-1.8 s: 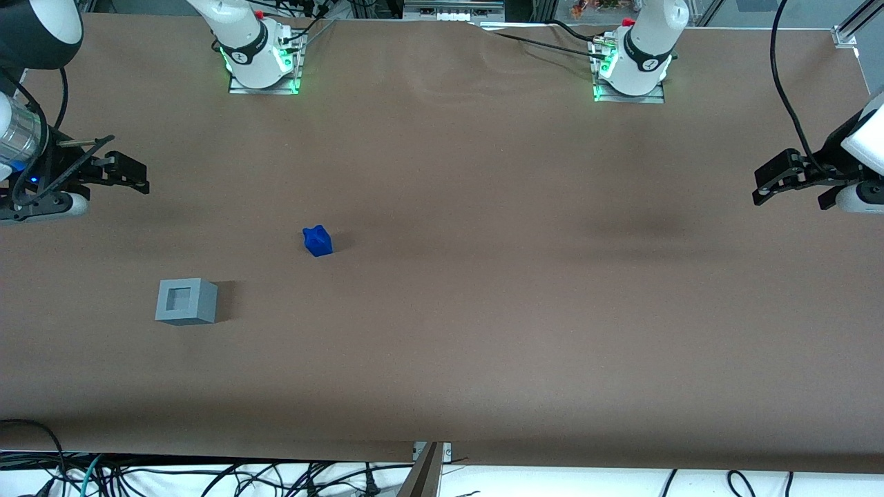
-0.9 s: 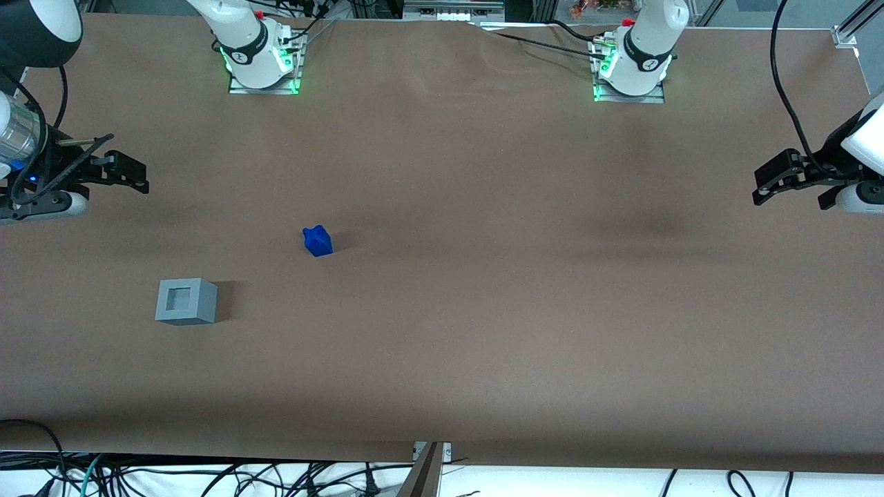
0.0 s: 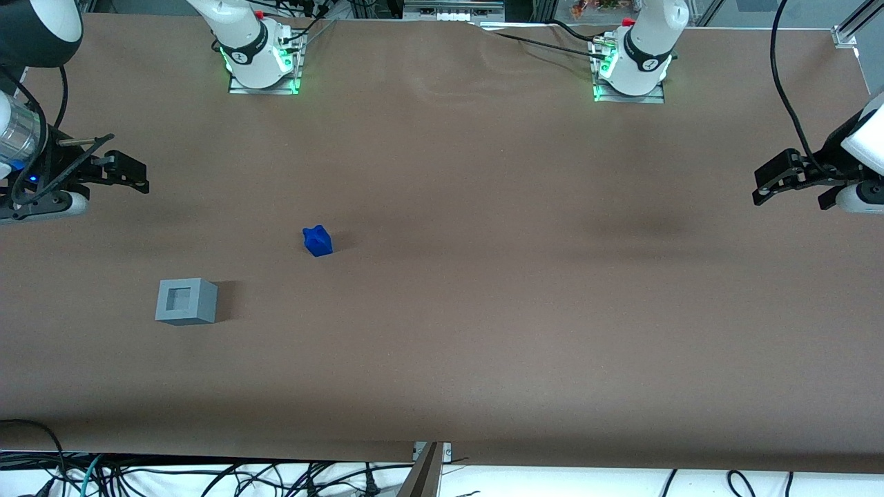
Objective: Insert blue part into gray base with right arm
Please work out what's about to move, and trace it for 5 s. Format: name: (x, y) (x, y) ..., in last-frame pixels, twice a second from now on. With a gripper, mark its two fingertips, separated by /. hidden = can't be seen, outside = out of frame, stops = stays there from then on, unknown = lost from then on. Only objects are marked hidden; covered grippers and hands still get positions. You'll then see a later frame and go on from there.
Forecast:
blue part: (318, 240) (318, 240) (318, 240) (318, 240) (318, 240) (318, 240) (318, 240) (318, 240) (318, 240) (292, 244) (266, 248)
gripper: (90, 195)/(144, 188) (90, 195)/(145, 188) (90, 195)/(145, 188) (90, 195)/(145, 188) (90, 195)/(145, 188) (114, 203)/(166, 195) (240, 237)/(283, 233) (292, 250)/(328, 245) (302, 246)/(337, 239) (313, 242)/(332, 238) (274, 248)/(295, 245)

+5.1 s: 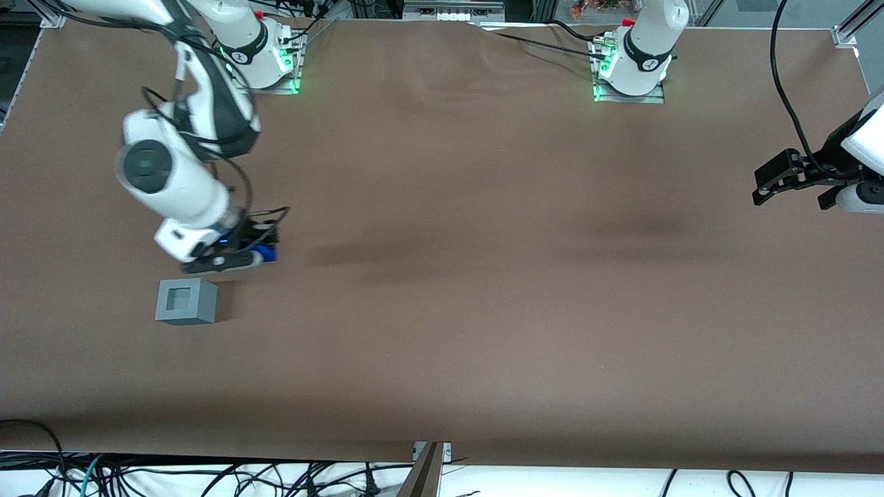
blue part: (260, 248) (221, 270) (182, 292) (166, 306) (166, 305) (167, 302) (168, 298) stops
gripper: (246, 249)/(269, 246) (143, 273)/(167, 272) (142, 294)/(164, 293) (154, 306)/(175, 304) (154, 305)/(175, 304) (153, 303)/(174, 300) stops

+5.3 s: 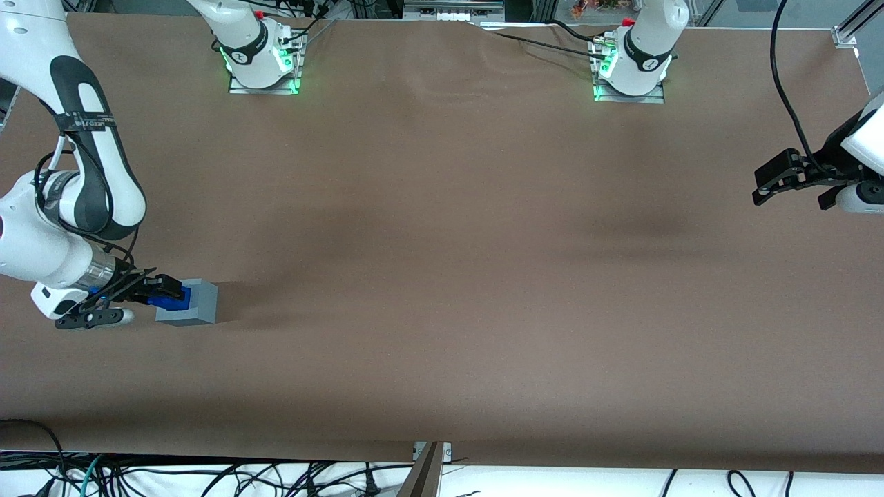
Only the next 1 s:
gripper: (153, 301)/(182, 297) (126, 292)/(167, 287) (70, 206)/(123, 200)

